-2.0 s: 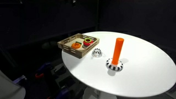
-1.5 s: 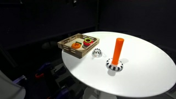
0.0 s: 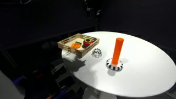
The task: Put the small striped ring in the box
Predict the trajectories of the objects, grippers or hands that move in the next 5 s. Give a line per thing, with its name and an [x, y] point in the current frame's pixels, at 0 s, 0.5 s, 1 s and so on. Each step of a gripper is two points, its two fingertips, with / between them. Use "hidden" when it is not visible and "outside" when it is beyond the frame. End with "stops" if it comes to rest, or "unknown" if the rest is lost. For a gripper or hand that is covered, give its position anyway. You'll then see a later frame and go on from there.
gripper: [97, 19]/[89, 18] [98, 23]/[90, 21] [97, 26]/[89, 24] [100, 35]/[93, 32] [99, 44]/[93, 40] [99, 50]/[94, 45] [99, 50]/[94, 46] [100, 51]/[95, 47] [100, 53]/[96, 49] [100, 54]/[96, 50] [99, 54]/[97, 51]

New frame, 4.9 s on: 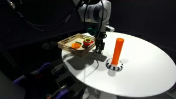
small black and white striped ring: [97, 51] [97, 48] [97, 44] [94, 37] [92, 34] [87, 34] [82, 35] [79, 37] [79, 43] [80, 46] [80, 46]
clear ring with beads: [97, 54] [99, 55] [101, 55] stops
gripper: [99, 54]/[97, 50] [99, 52]/[99, 51] [100, 48]/[100, 48] [97, 41]/[97, 40] [94, 37]/[93, 37] [93, 37]/[93, 37] [86, 38]/[86, 37] [81, 40]/[80, 40] [81, 43]/[80, 43] [82, 44]/[78, 43] [84, 42]/[79, 41]

